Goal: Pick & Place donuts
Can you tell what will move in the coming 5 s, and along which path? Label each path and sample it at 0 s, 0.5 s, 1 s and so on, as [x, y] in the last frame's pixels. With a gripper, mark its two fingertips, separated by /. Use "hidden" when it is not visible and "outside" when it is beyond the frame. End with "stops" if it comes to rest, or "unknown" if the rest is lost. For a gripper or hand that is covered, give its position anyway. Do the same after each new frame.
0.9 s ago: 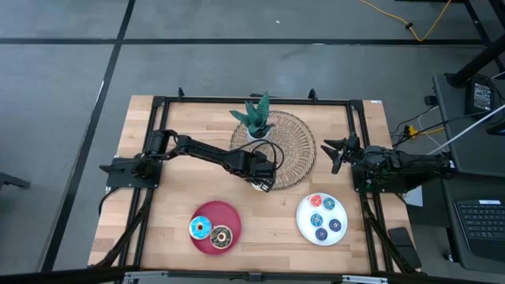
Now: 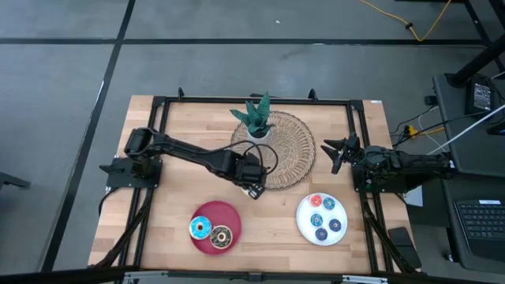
white sprinkled donut: [251, 185] [238, 193] [228, 203] [221, 210] [219, 213] stops
robot's left gripper: [249, 180]/[249, 181] [240, 189]/[241, 189] [224, 197]/[224, 197] [214, 208]/[215, 209] [216, 208]/[217, 208] [215, 209]/[216, 210] [215, 202]/[219, 211] [217, 197]/[218, 214] [216, 175]/[217, 192] [204, 150]/[207, 167] [202, 141]/[204, 159]

